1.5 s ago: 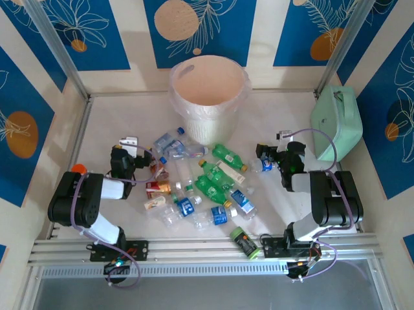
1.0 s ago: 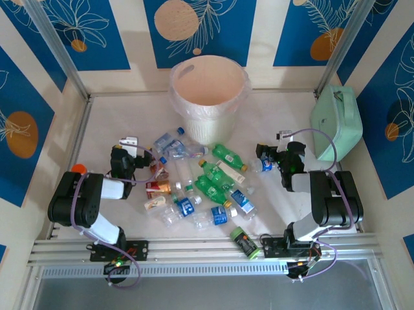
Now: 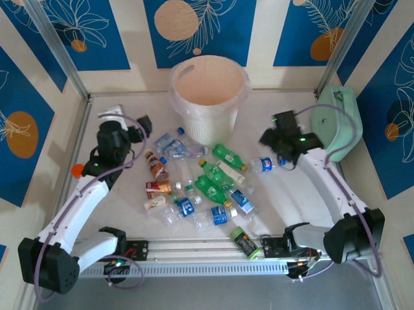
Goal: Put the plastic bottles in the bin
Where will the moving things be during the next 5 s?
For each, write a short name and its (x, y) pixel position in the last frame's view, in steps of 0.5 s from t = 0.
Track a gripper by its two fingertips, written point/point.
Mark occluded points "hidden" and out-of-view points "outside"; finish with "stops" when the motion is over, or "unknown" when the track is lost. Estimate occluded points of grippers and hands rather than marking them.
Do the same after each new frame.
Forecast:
small clear bottle with blue label: (267, 164) (267, 164) (267, 164) (267, 164) (267, 163) (268, 163) (249, 117) (230, 71) hidden hidden hidden
robot's left gripper: (120, 123)/(143, 117) (150, 149)/(172, 147) (151, 149)/(173, 148) (151, 151)/(173, 149) (149, 153)/(172, 150) (148, 152)/(171, 148) (144, 154)/(167, 149) (143, 156)/(166, 150) (143, 159)/(165, 152) (148, 165)/(168, 154) (162, 163)/(172, 146)
robot's right gripper: (270, 139)/(286, 150) (266, 161)/(280, 173) (258, 158)/(271, 171) (261, 157)/(271, 171) (260, 162)/(269, 173) (261, 162)/(270, 171) (258, 107)/(269, 115) (224, 71)/(236, 76) (215, 79)/(232, 85) (210, 81)/(228, 86) (218, 112)/(238, 113)

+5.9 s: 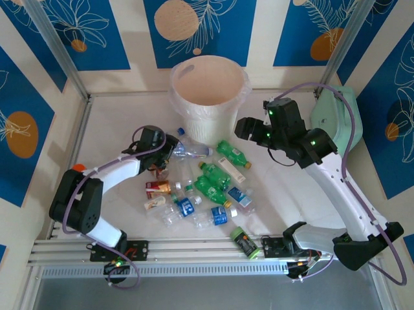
clear bottle with white cap: (192, 152) (194, 152) (195, 152) (194, 151) (183, 145) (178, 115) (190, 77) (198, 78) (215, 97) hidden hidden
brown drink bottle: (157, 166) (144, 168) (131, 170) (128, 169) (129, 169) (133, 170) (138, 169) (135, 170) (136, 169) (138, 169) (135, 170)
robot's left gripper: (168, 158)/(176, 144) (170, 160)/(176, 148) (173, 155)/(178, 145) (173, 155)/(177, 147) (154, 149)/(160, 142) (146, 111)/(151, 104) (165, 75)/(169, 68) (173, 76)/(179, 68) (174, 85)/(188, 74) (118, 135)/(140, 124) (123, 166)/(146, 158)
robot's right gripper: (240, 128)/(259, 133) (241, 132)/(260, 137) (241, 134)/(259, 140) (243, 135)/(261, 140) (245, 134)/(263, 140) (246, 134)/(264, 141) (248, 135)/(266, 142) (249, 136)/(267, 142) (250, 137)/(268, 143) (248, 142)/(265, 149) (241, 144)/(259, 150)

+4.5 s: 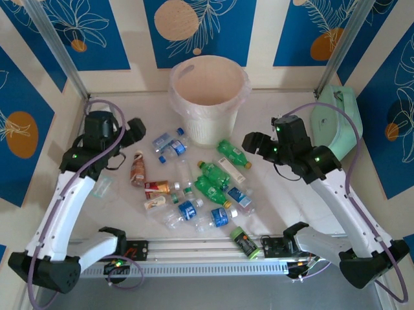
brown drink bottle: (138, 169) (135, 170) (138, 169) (139, 169) (141, 163) (142, 135) (143, 106) (169, 73) (197, 72) (204, 99) hidden
robot's left gripper: (118, 136)/(140, 125) (123, 166)/(146, 158) (124, 171)/(143, 163) (131, 174)/(147, 167) (134, 174)/(147, 168) (133, 171)/(144, 166) (127, 139)/(138, 134) (162, 77)/(173, 72) (195, 79)/(206, 75) (193, 84)/(210, 78) (184, 93)/(203, 87)
robot's right gripper: (247, 142)/(265, 149) (241, 144)/(259, 150) (238, 146)/(256, 151) (233, 148)/(250, 153) (231, 149)/(249, 154) (231, 148)/(249, 153) (239, 148)/(256, 155) (244, 152)/(261, 160) (245, 156)/(261, 165) (246, 159)/(263, 166) (246, 169)/(263, 175)

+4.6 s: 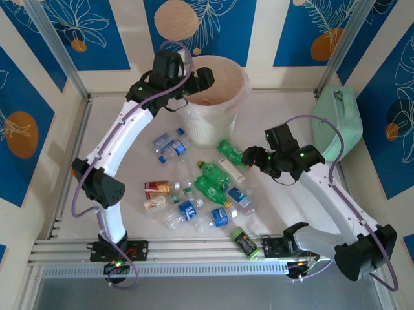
clear bottle with beige label: (232, 173) (233, 173) (233, 173) (234, 172) (235, 172) (235, 172) (234, 170) (232, 168) (228, 131) (223, 94) (220, 83)
green bottle with yellow cap: (234, 154) (234, 154) (234, 154) (234, 154) (241, 150) (245, 147) (245, 145) (243, 147) stops
robot's left gripper: (193, 85)/(211, 78) (178, 97)/(197, 91) (164, 127)/(181, 121) (164, 134)/(181, 127) (163, 138)/(179, 132) (162, 140)/(179, 134) (161, 140)/(178, 133) (160, 139)/(177, 132) (168, 136)/(183, 129) (155, 138)/(172, 130) (155, 141)/(172, 133)
robot's right gripper: (247, 160)/(264, 167) (243, 173)/(261, 177) (237, 182)/(256, 181) (234, 180)/(251, 177) (233, 182)/(249, 180) (234, 183)/(247, 180) (234, 179)/(247, 177) (231, 177)/(244, 174) (215, 167)/(228, 165) (215, 116)/(229, 117) (211, 78)/(224, 82)

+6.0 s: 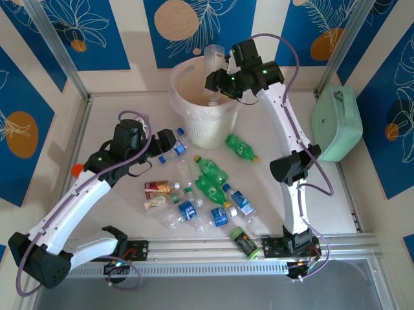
clear bottle with beige label: (214, 74) (210, 83) (211, 100) (216, 111) stops
green bottle with yellow cap: (241, 148) (243, 150) (245, 151) (245, 151) (245, 151) (245, 151) (242, 153) (239, 156) (238, 158) (241, 162) (243, 166)
robot's left gripper: (155, 144)/(172, 136) (154, 144)/(171, 137) (153, 145)/(170, 137) (149, 144)/(167, 136) (145, 149)/(161, 139) (144, 151)/(159, 139) (144, 153)/(159, 141) (144, 156)/(159, 145) stops
robot's right gripper: (208, 88)/(220, 92) (206, 93)/(217, 97) (204, 90)/(221, 95) (244, 98)/(265, 103) (250, 144)/(267, 153) (244, 144)/(260, 151) (241, 143)/(257, 149) (236, 151)/(251, 156) (231, 155)/(247, 159) (232, 164)/(248, 168) (236, 167)/(248, 170)

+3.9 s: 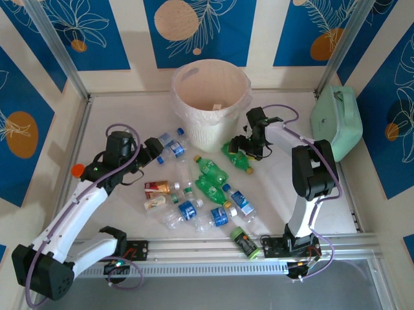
green bottle with yellow cap: (237, 158) (240, 162) (243, 166) (244, 156) (245, 137) (241, 109) (228, 78) (216, 90) (205, 103) (202, 105) (202, 105)
robot's left gripper: (144, 158)/(159, 146) (144, 158)/(159, 146) (144, 158)/(159, 146) (145, 158)/(159, 146) (147, 154)/(161, 143) (150, 151)/(164, 140) (149, 154)/(163, 143) (142, 157)/(159, 145) (145, 153)/(162, 145) (149, 144)/(169, 140) (150, 143)/(170, 142)
robot's right gripper: (232, 154)/(248, 158) (231, 162)/(248, 166) (235, 166)/(248, 170) (241, 161)/(253, 165) (240, 138)/(253, 141) (230, 100)/(242, 105) (220, 72)/(230, 80) (221, 69)/(234, 81) (226, 90)/(242, 98) (240, 133)/(256, 141) (239, 132)/(255, 141)

